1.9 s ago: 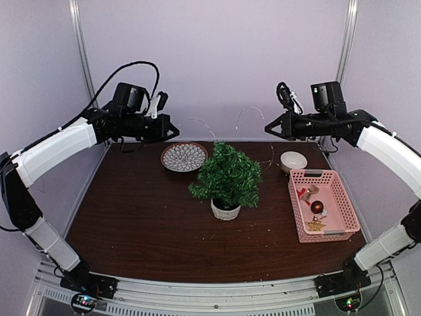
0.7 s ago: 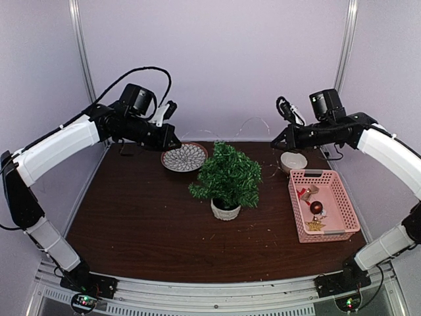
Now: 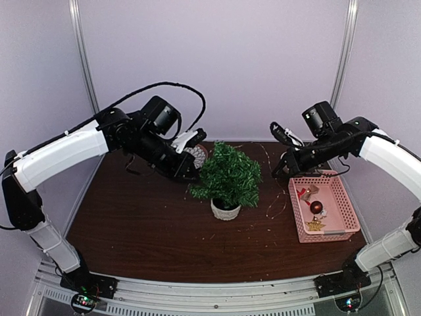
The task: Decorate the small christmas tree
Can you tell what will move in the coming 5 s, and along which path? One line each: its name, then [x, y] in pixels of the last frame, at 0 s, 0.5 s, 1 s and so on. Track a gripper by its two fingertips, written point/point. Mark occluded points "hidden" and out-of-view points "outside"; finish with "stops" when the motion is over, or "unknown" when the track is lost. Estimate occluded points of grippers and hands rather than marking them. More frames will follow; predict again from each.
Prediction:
thin wire fairy lights with white battery box: [263, 168] [267, 171] [270, 174] [268, 181] [268, 184] [265, 188] [263, 193] [262, 194] [262, 194] [262, 193] [258, 194]
robot's left gripper: [199, 181]/[199, 181] [222, 178]/[222, 178] [218, 191]/[218, 191] [200, 181]/[211, 186] [215, 185]/[224, 196] [245, 191]/[252, 208] [249, 182]/[257, 190] [253, 179]/[259, 183] [247, 186]/[256, 192] [248, 186]/[257, 193] [258, 185]/[260, 186]
robot's right gripper: [273, 176]/[273, 176] [272, 180]/[272, 180] [270, 182]/[270, 182] [266, 182]/[266, 182] [265, 182]/[265, 182] [258, 180]/[258, 180] [253, 175]/[253, 175] [251, 177]/[251, 177] [251, 172]/[251, 173] [252, 176]/[252, 176] [252, 176]/[252, 176]

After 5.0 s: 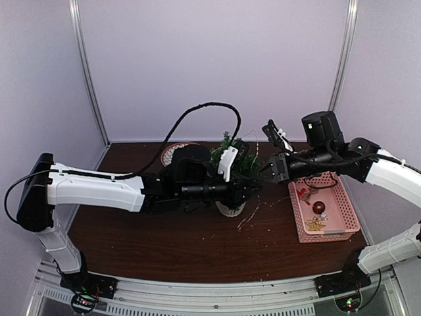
thin wire fairy lights with white battery box: [259, 194] [251, 188] [247, 188] [247, 186] [247, 186] [247, 186] [254, 184] [264, 183] [270, 183] [272, 184] [268, 172]
robot's left gripper: [258, 185]/[261, 187] [248, 186]/[248, 186] [232, 183]/[232, 183] [229, 183]/[229, 183] [228, 180]/[228, 180] [228, 179]/[228, 179] [228, 182]/[228, 182] [234, 187]/[234, 187] [230, 211]/[230, 211] [207, 223]/[207, 223] [198, 209]/[198, 209]
robot's right gripper: [252, 177]/[252, 177] [262, 174]/[272, 173] [307, 190]/[320, 190] [309, 207]/[322, 206] [305, 204]/[315, 202] [307, 208]/[316, 204] [312, 202]/[312, 202] [320, 177]/[320, 177] [331, 175]/[331, 175] [330, 177]/[330, 177] [323, 161]/[323, 161]

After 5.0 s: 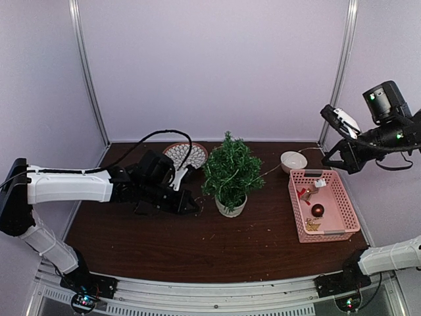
thin wire fairy lights with white battery box: [268, 172] [268, 180] [254, 189] [247, 187] [244, 183] [238, 177] [227, 173] [221, 151] [216, 143] [226, 148] [237, 157]
robot's left gripper: [198, 209]/[198, 209] [191, 200]/[199, 201] [171, 196]/[184, 202] [165, 196]/[174, 209] [211, 193]/[217, 212] [225, 198]/[229, 210] [199, 191]/[199, 191] [189, 167]/[189, 167] [192, 149]/[192, 149] [198, 154]/[198, 154] [198, 170]/[198, 170]
robot's right gripper: [323, 162]/[323, 162] [322, 179]/[322, 179] [289, 204]/[289, 203] [267, 199]/[267, 199] [261, 193]/[261, 193] [255, 185]/[255, 185] [251, 158]/[251, 157] [244, 127]/[244, 127] [257, 118]/[258, 118] [267, 138]/[267, 138] [279, 163]/[279, 162]

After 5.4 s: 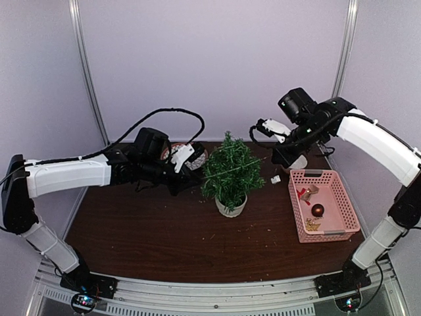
thin wire fairy lights with white battery box: [241, 166] [238, 163] [237, 159] [237, 164] [236, 165] [236, 168] [236, 171] stops
robot's left gripper: [200, 182]/[200, 182] [201, 182]/[201, 182] [201, 182]/[201, 182] [203, 181]/[203, 181] [204, 180]/[206, 185] [181, 181]/[188, 188] [184, 182]/[191, 188] [188, 166]/[195, 174] [194, 171]/[202, 177] [195, 168]/[203, 173] [192, 166]/[199, 171]
robot's right gripper: [275, 161]/[275, 161] [265, 147]/[266, 146] [270, 144]/[272, 141] [261, 145]/[262, 143] [255, 152]/[258, 146] [256, 156]/[264, 142] [260, 154]/[269, 140] [281, 156]/[292, 148] [275, 147]/[286, 145] [273, 186]/[285, 185] [270, 187]/[272, 186]

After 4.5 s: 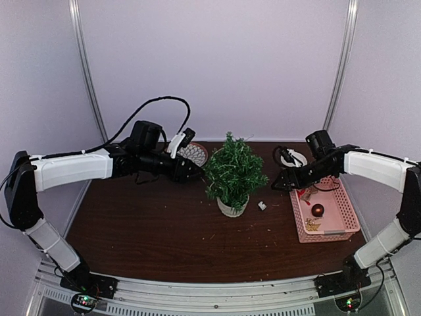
thin wire fairy lights with white battery box: [237, 174] [237, 173] [245, 169] [247, 167] [249, 167] [234, 178] [220, 176] [217, 164] stops
robot's left gripper: [195, 168]/[203, 173] [191, 164]/[198, 170] [210, 168]/[215, 181] [215, 173]/[218, 178] [212, 165]/[212, 165] [211, 173]/[211, 173] [205, 187]/[205, 193] [165, 168]/[169, 178] [164, 181]/[169, 188] [195, 175]/[200, 183] [176, 173]/[182, 183]
robot's right gripper: [272, 187]/[284, 186] [270, 186]/[271, 186] [280, 179]/[280, 179] [284, 179]/[284, 179] [286, 176]/[286, 176] [250, 184]/[250, 184] [214, 197]/[214, 197] [209, 195]/[209, 195] [209, 197]/[209, 197] [203, 196]/[204, 195] [206, 200]/[206, 199]

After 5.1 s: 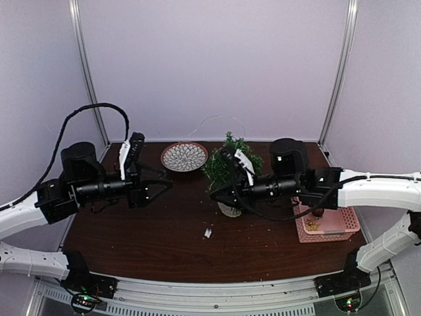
thin wire fairy lights with white battery box: [218, 161] [244, 135] [266, 123] [286, 125] [280, 129] [280, 137] [282, 130] [286, 125] [291, 125] [287, 132] [280, 142]
robot's left gripper: [166, 173]/[173, 184] [170, 151]/[183, 156] [199, 143]/[209, 148] [211, 133]/[220, 140] [250, 88]/[258, 108] [261, 119]/[262, 134] [257, 131]/[257, 131] [239, 112]/[239, 112] [223, 108]/[223, 108] [223, 100]/[223, 100] [257, 117]/[257, 117]
robot's right gripper: [211, 197]/[211, 197] [262, 147]/[263, 147] [316, 122]/[316, 122] [348, 131]/[349, 131] [335, 137]/[335, 137] [325, 138]/[326, 138] [337, 132]/[337, 132] [361, 146]/[362, 146] [380, 158]/[380, 159] [389, 164]/[389, 164] [374, 164]/[374, 164]

